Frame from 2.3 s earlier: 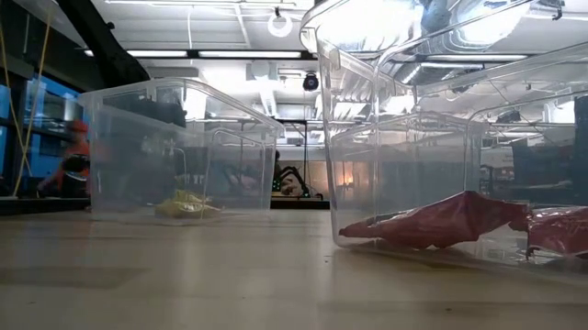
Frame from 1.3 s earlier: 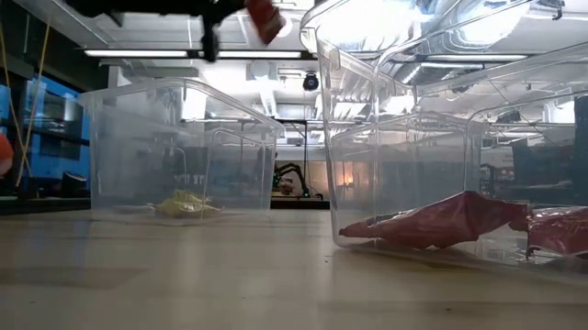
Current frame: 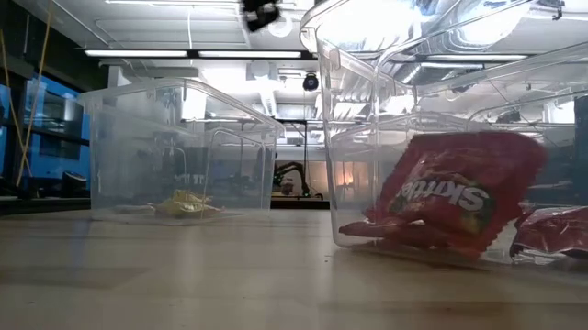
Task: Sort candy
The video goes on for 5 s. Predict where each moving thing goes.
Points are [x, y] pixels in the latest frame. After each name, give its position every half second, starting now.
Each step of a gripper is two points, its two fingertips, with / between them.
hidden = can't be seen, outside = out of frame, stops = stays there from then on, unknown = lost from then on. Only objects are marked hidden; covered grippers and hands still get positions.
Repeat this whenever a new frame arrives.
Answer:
clear bin with yellow candy: [181, 151] [181, 151] [181, 151] [185, 151] [191, 151] [195, 150] [198, 150] stops
robot's left gripper: outside [149, 94]/[162, 91] [104, 180]/[123, 179] [111, 219]/[129, 218] [139, 192]/[139, 192] [133, 196]/[141, 194] [130, 222]/[138, 222] [169, 139]/[169, 139] [260, 45]/[260, 45] [375, 72]/[376, 70] [362, 70]/[370, 55]
robot's right gripper: outside outside outside outside outside outside outside outside outside outside outside/[385, 0]

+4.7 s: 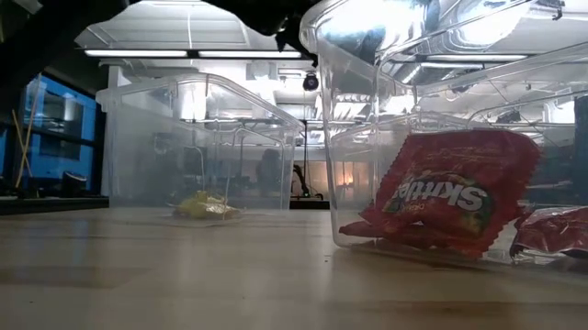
clear bin with yellow candy: [200, 150] [200, 150] [200, 150] [197, 150] [187, 150] [189, 150] [191, 151] [191, 151] [190, 151] [188, 151] [180, 151]
clear bin with red candy: [461, 139] [461, 139] [461, 139] [461, 139] [461, 139] [461, 139] [465, 133] [477, 130] [492, 137] [493, 143] [438, 141]
clear bin with brown candy: [404, 167] [404, 167] [404, 167] [393, 166] [365, 163] [356, 161] [356, 161] [354, 163] [349, 166] [345, 169] [343, 169]
red Skittles packet: [457, 192] [457, 192] [457, 192] [457, 192] [457, 192] [457, 192] [455, 184] [459, 184] [464, 199] [462, 211] [429, 209]
robot's left gripper: [382, 90]/[388, 84] [325, 44]/[329, 32] [210, 93]/[211, 93] [117, 123]/[117, 123] [127, 131]/[127, 131] [142, 124]/[142, 124] [145, 122]/[145, 122] [164, 73]/[164, 73] [158, 56]/[158, 56] [158, 55]/[158, 55] [176, 32]/[176, 32]
robot's right gripper: outside [391, 51]/[399, 65] [397, 135]/[397, 135] [342, 148]/[342, 148] [299, 75]/[299, 75] outside outside outside outside outside [541, 136]/[541, 136]

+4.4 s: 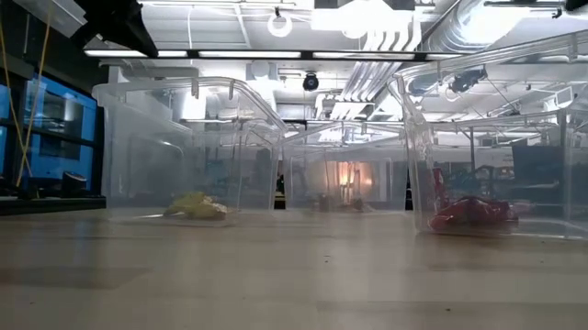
clear bin with yellow candy: [190, 151] [181, 151] [172, 151] [164, 151] stops
clear bin with red candy: [503, 143] [449, 141] [394, 140] [340, 138] stops
red Skittles packet: [469, 211] [435, 210] [402, 208] [369, 207] stops
yellow candy packet: hidden hidden hidden hidden hidden hidden [472, 218] [470, 218] [469, 218] [477, 206] hidden
robot's left gripper: [158, 56]/[158, 56] [173, 36]/[173, 36] [178, 29]/[178, 29] [177, 28]/[177, 28] [178, 28]/[178, 28] [179, 26]/[179, 26] [182, 20]/[182, 20] [183, 19]/[183, 19] [183, 19]/[183, 19] [183, 19]/[183, 19] [172, 15]/[172, 15]
robot's right gripper: outside outside outside outside outside outside [481, 40]/[481, 40] [464, 130]/[467, 133] [460, 190]/[453, 194] [469, 231]/[463, 231] [419, 107]/[419, 107]

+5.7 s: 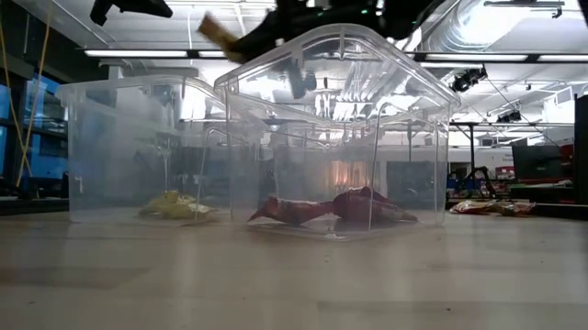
yellow candy packet: [220, 38] [176, 199] [176, 199] [176, 199] [176, 199] [176, 199] [176, 199] [175, 201] stops
yellow candy packet: hidden hidden hidden hidden hidden [557, 4] [311, 12] [201, 128] [193, 188] stops
robot's right gripper: [231, 52]/[233, 59] [284, 41]/[290, 65] outside outside outside outside outside [217, 2]/[223, 28] outside outside outside

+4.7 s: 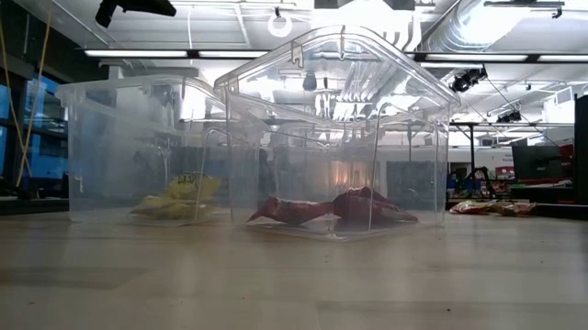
yellow candy packet: hidden hidden hidden [275, 64] [220, 147] [212, 181] [208, 202] stops
robot's right gripper: outside outside [511, 15]/[511, 15] [256, 14]/[257, 16] outside/[260, 20] outside/[556, 25] outside outside [361, 25]/[366, 30] [380, 84]/[395, 89] [486, 168]/[505, 160]

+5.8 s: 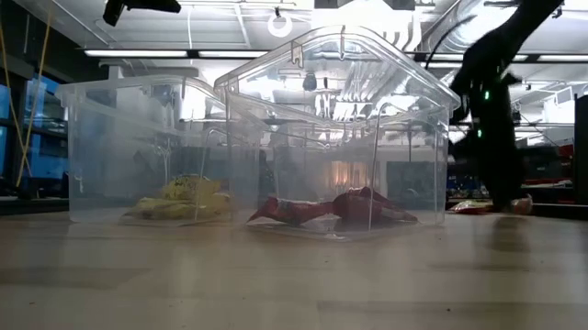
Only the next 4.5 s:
red Skittles packet: [470, 209] [470, 209] [470, 209] [470, 209] [470, 209] [439, 151] [407, 84] [384, 80] [345, 208] [345, 208]
robot's right gripper: [502, 209]/[504, 209] [383, 69]/[385, 70] [327, 93]/[339, 105] [413, 132]/[430, 131] [465, 206]/[489, 208] [450, 191]/[452, 191] [381, 34]/[381, 34] [373, 58]/[376, 68] [403, 54]/[417, 56] [440, 150]/[454, 147]

